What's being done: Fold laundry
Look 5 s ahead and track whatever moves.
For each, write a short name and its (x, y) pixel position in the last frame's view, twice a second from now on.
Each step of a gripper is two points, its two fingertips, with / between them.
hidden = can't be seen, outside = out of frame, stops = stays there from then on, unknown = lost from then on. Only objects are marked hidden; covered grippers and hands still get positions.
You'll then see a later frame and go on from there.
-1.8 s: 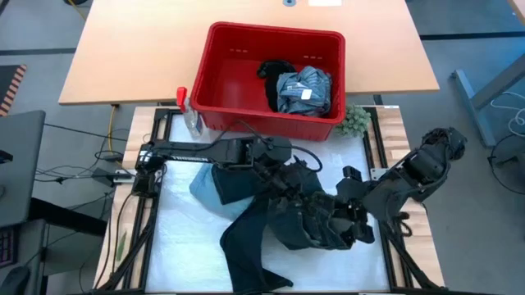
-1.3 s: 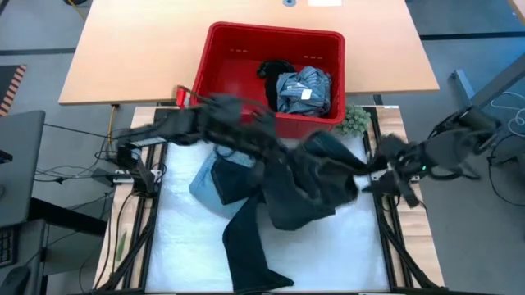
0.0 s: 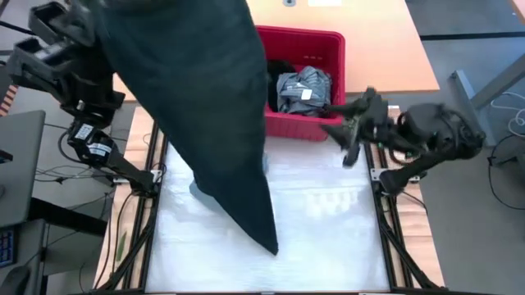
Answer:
dark blue jeans: (197, 98) (187, 98) (171, 111) (227, 117) (171, 107) (174, 111) (187, 113) (197, 116) (230, 154) (291, 166) (313, 142)
robot's left gripper: outside (85, 24)/(84, 24) (49, 14)/(47, 14) (32, 7)/(31, 8) (41, 1)/(39, 2) (84, 17)/(82, 17) (113, 26)/(111, 27) (137, 23)/(136, 23) (153, 20)/(154, 20) (213, 89)/(216, 93) (203, 99)/(208, 110)
robot's right gripper: (315, 122)/(322, 105) (254, 105)/(254, 105) (226, 219)/(226, 219) (330, 160)/(329, 160) (284, 122)/(284, 122) (268, 100)/(268, 100) (216, 122)/(216, 122) (175, 148)/(175, 148) (204, 205)/(204, 205) (257, 171)/(257, 171) (279, 121)/(279, 121)

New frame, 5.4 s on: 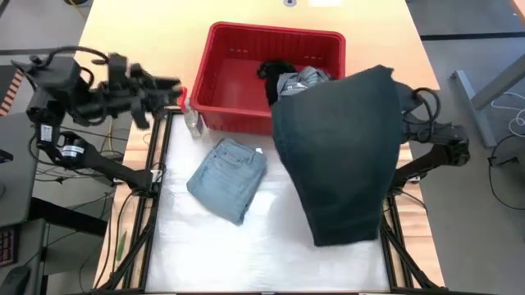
dark blue jeans: (338, 152) (337, 149) (336, 150) (334, 151) (329, 152) (325, 151) (313, 151) (300, 152) (248, 176) (275, 167) (269, 159)
robot's left gripper: (187, 85)/(189, 93) (258, 159)/(250, 170) (266, 140)/(257, 149) (279, 139)/(268, 153) (281, 137)/(267, 153) (284, 133)/(274, 142) (280, 142)/(279, 142) (261, 134)/(261, 134) (250, 122)/(250, 122) (250, 122)/(250, 122) (253, 111)/(253, 111)
robot's right gripper: (298, 116)/(298, 116) (302, 118)/(301, 118) (298, 121)/(298, 121) (297, 122)/(297, 122) (292, 119)/(292, 119) (289, 121)/(289, 121) (288, 126)/(287, 123) (315, 144)/(313, 131) (330, 141)/(324, 129) (344, 146)/(336, 135) (350, 152)/(340, 142)

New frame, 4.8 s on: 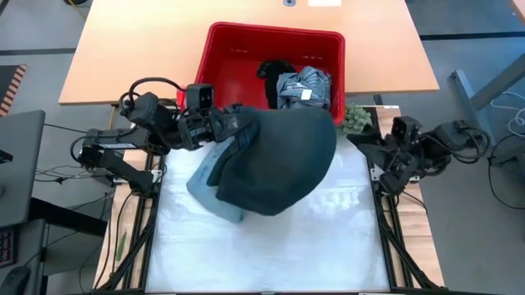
dark blue jeans: (276, 157) (262, 161) (271, 159) (271, 164) (275, 162) (285, 149) (290, 144) (284, 142) (269, 138) (255, 135) (246, 131)
robot's left gripper: (251, 115)/(251, 115) (253, 110)/(253, 110) (256, 115)/(256, 115) (260, 126)/(260, 126) (259, 124)/(259, 124) (264, 99)/(264, 99) (264, 101)/(264, 101) (253, 96)/(253, 96) (249, 83)/(249, 83) (247, 80)/(247, 80) (226, 67)/(226, 67)
robot's right gripper: (358, 147)/(347, 137) (341, 156)/(331, 147) (333, 151)/(321, 145) (322, 141)/(309, 136) (319, 135)/(318, 135) (325, 100)/(324, 100) (319, 102)/(318, 101) (326, 101)/(319, 97) (337, 97)/(325, 93) (306, 103)/(301, 100) (313, 124)/(312, 119)

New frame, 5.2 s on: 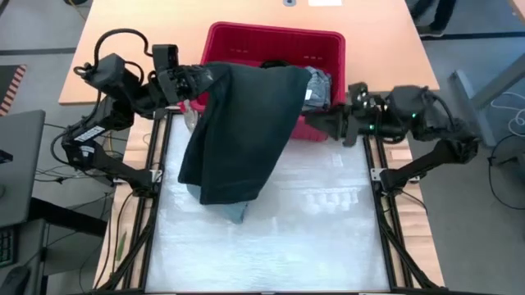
dark blue jeans: (243, 129) (246, 132) (244, 132) (253, 135) (273, 152) (289, 179) (309, 202) (298, 198) (294, 196) (292, 193) (290, 192)
robot's left gripper: (225, 66)/(225, 66) (227, 70)/(227, 70) (228, 71)/(228, 71) (227, 76)/(227, 76) (248, 110)/(248, 110) (259, 168)/(259, 168) (278, 201)/(278, 201) (303, 148)/(303, 148) (282, 130)/(282, 130) (277, 127)/(277, 127) (273, 132)/(273, 132)
robot's right gripper: (305, 123)/(305, 118) (304, 102)/(305, 95) (290, 97)/(290, 92) (291, 84)/(290, 83) (309, 91)/(309, 91) (326, 156)/(326, 155) (350, 178)/(349, 178) (329, 136)/(329, 135) (316, 140)/(320, 136) (356, 168)/(357, 160) (309, 128)/(310, 110)

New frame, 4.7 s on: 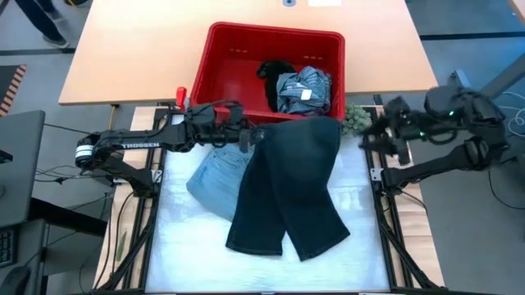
dark blue jeans: (290, 192) (290, 192) (290, 193) (284, 190) (276, 186) (268, 181) (256, 179) (255, 177) (252, 171) (248, 166) (244, 168)
robot's left gripper: (273, 131)/(273, 131) (273, 132)/(273, 132) (274, 134)/(274, 134) (274, 137)/(274, 137) (270, 139)/(270, 139) (259, 135)/(259, 135) (234, 133)/(234, 133) (237, 123)/(237, 123) (211, 127)/(211, 127) (208, 142)/(208, 142) (215, 126)/(215, 126)
robot's right gripper: (352, 148)/(351, 136) (297, 127)/(298, 111) (294, 143)/(293, 128) (307, 133)/(308, 118) (354, 139)/(360, 128) (331, 182)/(332, 172) (303, 195)/(303, 195) (277, 152)/(277, 152) (310, 103)/(310, 103) (309, 104)/(309, 104) (291, 128)/(291, 128)

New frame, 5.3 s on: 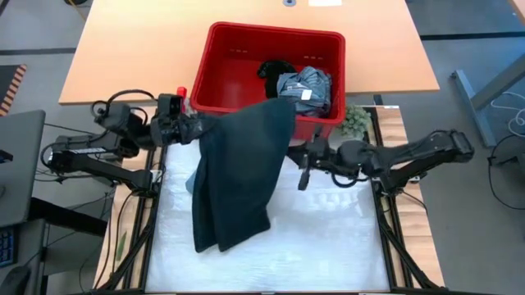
dark blue jeans: (241, 170) (243, 176) (254, 168) (264, 170) (269, 170) (274, 170) (270, 175) (266, 181) (265, 184) (267, 187) (268, 188)
robot's left gripper: (215, 121)/(215, 121) (216, 131)/(216, 131) (210, 125)/(210, 125) (217, 126)/(215, 126) (224, 122)/(216, 125) (239, 132)/(231, 134) (237, 139)/(237, 139) (243, 144)/(243, 144) (260, 152)/(260, 152) (262, 153)/(262, 153) (265, 154)/(265, 154)
robot's right gripper: (279, 148)/(279, 148) (265, 140)/(265, 140) (279, 130)/(279, 130) (297, 126)/(297, 126) (297, 123)/(297, 123) (296, 137)/(296, 137) (311, 152)/(310, 149) (334, 139)/(329, 121) (281, 152)/(279, 131) (278, 164)/(279, 145) (277, 172)/(278, 153)

